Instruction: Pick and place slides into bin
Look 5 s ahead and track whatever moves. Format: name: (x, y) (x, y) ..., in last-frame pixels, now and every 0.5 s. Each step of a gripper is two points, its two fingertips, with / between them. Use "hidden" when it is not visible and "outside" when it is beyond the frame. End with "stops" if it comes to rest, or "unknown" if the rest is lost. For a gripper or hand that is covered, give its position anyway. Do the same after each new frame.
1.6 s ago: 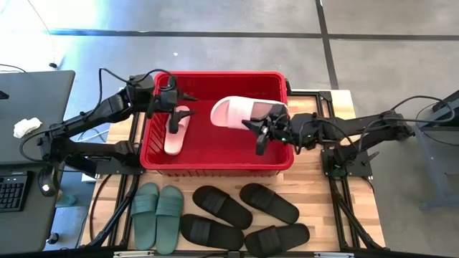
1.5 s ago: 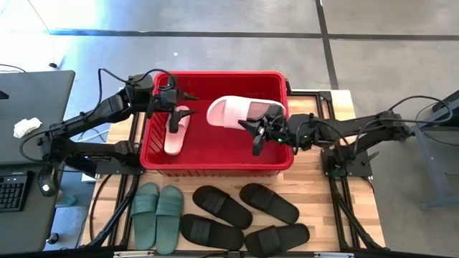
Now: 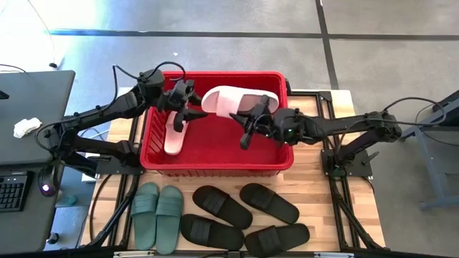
pink slide: (239, 102) (236, 106) (235, 110) (235, 106) (236, 104) (236, 104) (235, 106) (224, 108) (209, 111) (203, 115) (199, 118)
robot's left gripper: (212, 107)/(210, 116) (212, 100)/(212, 108) (212, 107)/(211, 109) (212, 104)/(210, 116) (212, 104)/(211, 111) (212, 105)/(212, 107) (211, 105)/(211, 106) (201, 100)/(201, 101) (186, 98)/(186, 99) (197, 94)/(196, 95) (189, 105)/(189, 106)
robot's right gripper: (231, 112)/(231, 112) (228, 117)/(228, 117) (228, 117)/(228, 117) (228, 114)/(228, 114) (228, 114)/(228, 114) (228, 116)/(229, 116) (235, 122)/(240, 114) (265, 126)/(270, 116) (275, 124)/(277, 117) (276, 134)/(277, 126) (276, 135)/(276, 127)

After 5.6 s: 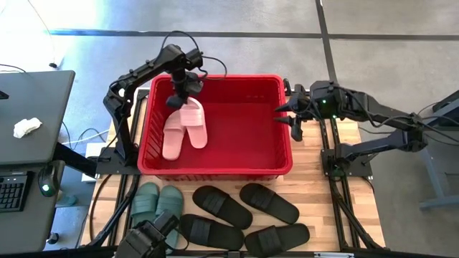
pink slide: (194, 123) (197, 124) (199, 124) (200, 123) (204, 126) stops
robot's left gripper: (186, 103)/(186, 104) (189, 106)/(189, 107) (190, 107)/(190, 107) (190, 102)/(186, 108) (201, 102)/(195, 112) (202, 99)/(197, 110) (206, 108)/(203, 119) (213, 111)/(211, 124) (207, 115)/(207, 128) (203, 114)/(204, 126) (205, 119)/(205, 120)
robot's right gripper: (274, 119)/(274, 111) (272, 121)/(273, 113) (269, 125)/(268, 118) (267, 125)/(267, 118) (269, 126)/(269, 119) (271, 127)/(270, 120) (272, 127)/(271, 120) (274, 125)/(274, 118) stops

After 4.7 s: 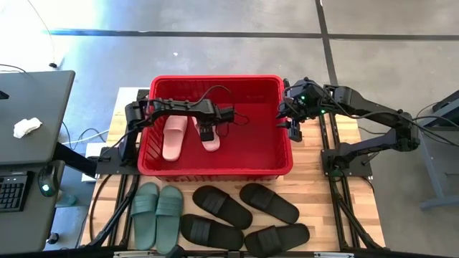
pink slide: (206, 128) (204, 128) (201, 129) (197, 132) stops
robot's left gripper: (203, 115)/(204, 124) (204, 119)/(204, 120) (203, 119)/(203, 120) (197, 123)/(197, 123) (200, 119)/(199, 120) (201, 120)/(201, 121) (202, 120)/(200, 127) (200, 118)/(198, 128) (204, 113)/(203, 123) (224, 130)/(218, 141) (209, 151)/(201, 163)
robot's right gripper: (276, 126)/(275, 119) (274, 124)/(274, 117) (274, 122)/(274, 115) (274, 122)/(274, 116) (274, 122)/(274, 116) (274, 122)/(274, 116) (274, 123)/(274, 116) (274, 123)/(274, 116) (274, 123)/(274, 116) (277, 124)/(277, 117) (291, 136)/(291, 131)

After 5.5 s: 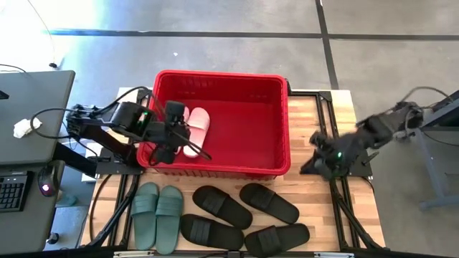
robot's right gripper: (301, 174)/(302, 170) (284, 196)/(286, 196) (271, 207)/(274, 208) (259, 203)/(262, 204) (259, 203)/(260, 203) (258, 207)/(261, 206) (264, 213)/(268, 210) (273, 218)/(273, 207) (277, 204)/(273, 195) (274, 199)/(269, 193) (266, 203)/(261, 199)

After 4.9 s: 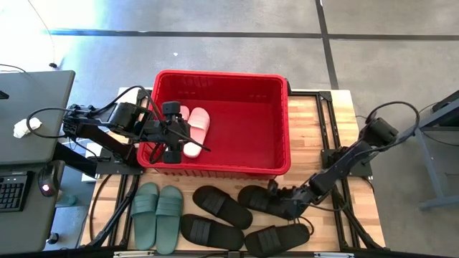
black slide: (268, 202) (268, 202) (268, 201) (280, 216) (292, 228) (279, 174) (260, 104) (250, 103) (252, 121) (256, 130) (256, 131)
robot's right gripper: (267, 203)/(262, 198) (262, 201)/(259, 198) (258, 197)/(258, 197) (267, 205)/(267, 205) (281, 219)/(281, 219) (279, 170)/(279, 170) (270, 76)/(270, 76) (243, 95)/(243, 95) (252, 108)/(252, 108) (255, 118)/(255, 118) (259, 119)/(259, 119)

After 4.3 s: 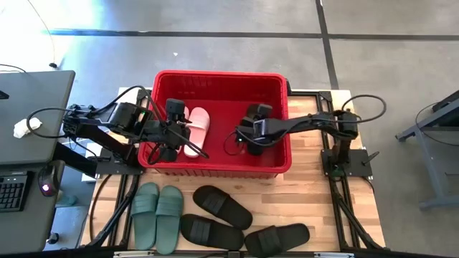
robot's right gripper: (256, 116)/(256, 116) (258, 119)/(258, 119) (258, 122)/(258, 122) (258, 123)/(260, 117) (259, 124)/(261, 117) (261, 126)/(263, 119) (260, 128)/(263, 120) (262, 116)/(264, 107) (302, 161)/(298, 150) (315, 206)/(310, 194) (297, 215)/(290, 210)

